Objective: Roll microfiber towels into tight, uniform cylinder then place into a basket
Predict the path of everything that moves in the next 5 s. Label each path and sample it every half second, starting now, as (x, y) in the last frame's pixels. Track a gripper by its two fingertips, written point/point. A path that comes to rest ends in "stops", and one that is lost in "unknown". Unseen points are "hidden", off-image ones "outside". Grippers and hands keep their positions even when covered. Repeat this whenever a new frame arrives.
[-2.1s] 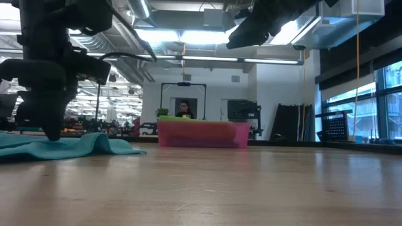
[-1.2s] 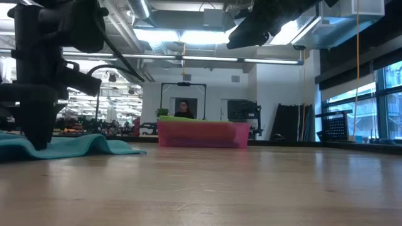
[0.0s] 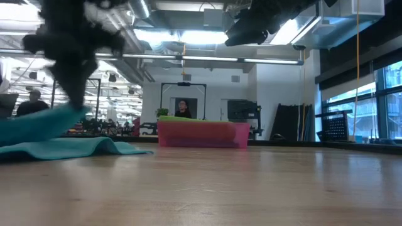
teal microfiber towel: (53, 136) (114, 126) (140, 124) (145, 123) (157, 105) (184, 86) (214, 75) (211, 73) (227, 73) (224, 73) (224, 64)
robot's left gripper: (78, 113)/(78, 113) (150, 57)/(150, 57) (164, 54)/(164, 54) (164, 56)/(164, 56) (168, 41)/(168, 41) (181, 10)/(181, 10) outside outside outside outside outside
robot's right gripper: (228, 36)/(227, 44) (210, 35)/(210, 47) (189, 94)/(193, 104) (193, 132)/(194, 144) (200, 125)/(200, 125) (236, 36)/(236, 37) outside outside outside outside outside

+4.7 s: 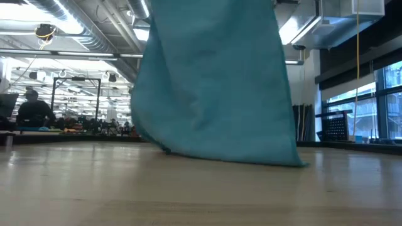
teal microfiber towel: (215, 74) (230, 56) (217, 99) (216, 109) (214, 77) (248, 60) (206, 119) (208, 125) (209, 129) (205, 138) (201, 147)
robot's left gripper: outside outside (161, 35)/(161, 35) (170, 54)/(170, 54) outside outside (141, 35)/(141, 35) (153, 77)/(153, 77) (139, 85)/(139, 85) (119, 108)/(119, 108) (106, 116)/(95, 115)
robot's right gripper: outside outside (268, 47)/(268, 47) (271, 69)/(271, 69) outside outside (267, 47)/(267, 47) (271, 80)/(271, 80) (284, 83)/(283, 83) (293, 116)/(292, 116) (310, 113)/(298, 121)

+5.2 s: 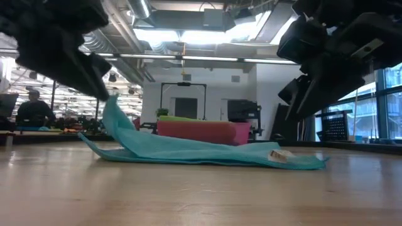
robot's left gripper: (107, 102)/(97, 99) (127, 85)/(125, 82) (136, 135)/(137, 137) (128, 137)/(128, 140) (174, 45)/(175, 40) (180, 63)/(182, 59) (185, 97)/(187, 93) (180, 102)/(180, 97) (159, 120)/(159, 117) (149, 122)/(148, 120) (143, 129)/(142, 128)
robot's right gripper: (300, 116)/(290, 122) (270, 120)/(267, 122) (267, 147)/(268, 146) (267, 147)/(269, 146) (242, 110)/(242, 112) (229, 85)/(229, 88) (232, 88)/(232, 91) (254, 103)/(252, 108) (260, 110)/(257, 113) (261, 109)/(259, 112) (273, 143)/(271, 145)

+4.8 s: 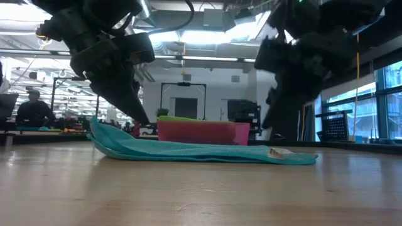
teal microfiber towel: (197, 151) (193, 151) (194, 151) (200, 151) (204, 152) (202, 153) (181, 156) stops
robot's left gripper: (148, 124)/(146, 123) (132, 142)/(131, 141) (158, 105)/(158, 102) (168, 108)/(169, 105) (144, 151)/(146, 152) (129, 156)/(128, 155) (118, 143)/(110, 135) (180, 88)/(175, 80) (203, 60)/(200, 52) (190, 89)/(187, 85) (160, 109)/(156, 106)
robot's right gripper: (266, 122)/(263, 125) (270, 159)/(268, 161) (274, 159)/(273, 161) (278, 157)/(277, 159) (283, 161)/(282, 162) (290, 158)/(289, 159) (279, 133)/(278, 132) (295, 141)/(292, 141) (312, 153)/(306, 154) (319, 165)/(313, 166) (297, 164)/(296, 165)

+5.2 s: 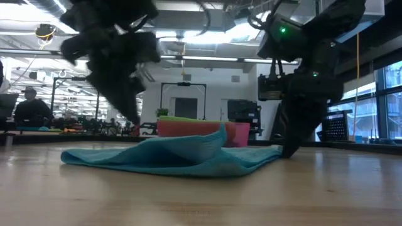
robot's left gripper: (138, 123)/(133, 120) (112, 138)/(105, 137) (101, 138)/(90, 136) (107, 136)/(95, 135) (134, 108)/(124, 108) (135, 96)/(125, 96) (116, 115)/(102, 116) (99, 149)/(71, 160) (105, 150)/(71, 165) (110, 156)/(78, 177) (110, 157)/(89, 172)
robot's right gripper: (290, 163)/(289, 163) (277, 149)/(278, 148) (299, 150)/(297, 149) (302, 149)/(297, 148) (293, 145)/(288, 144) (286, 141)/(281, 140) (275, 126)/(267, 126) (277, 92)/(251, 96) (270, 95)/(249, 97) stops

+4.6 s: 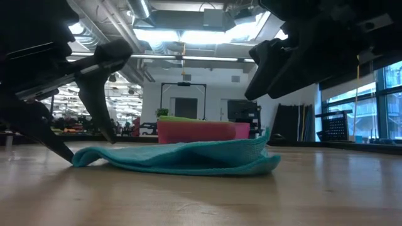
teal microfiber towel: (183, 158) (186, 158) (189, 158) (194, 154) (201, 146) (212, 132) (211, 133) (208, 133) (206, 135) (208, 134) (210, 134)
robot's left gripper: (111, 156)/(80, 177) (107, 160)/(91, 171) (100, 166)/(100, 166) (126, 132)/(126, 132) (157, 125)/(157, 125) (176, 106)/(176, 106) (178, 108)/(178, 108) (179, 110)/(179, 110) (172, 113)/(172, 113) (134, 96)/(134, 96) (137, 73)/(137, 73)
robot's right gripper: (271, 96)/(249, 98) (271, 96)/(249, 98) (260, 66)/(241, 78) (281, 46)/(250, 65) (260, 84)/(243, 87) (245, 90)/(237, 100) (255, 123)/(244, 128) (263, 130)/(253, 133) (262, 136)/(261, 136) (271, 70)/(271, 70) (295, 78)/(294, 78)

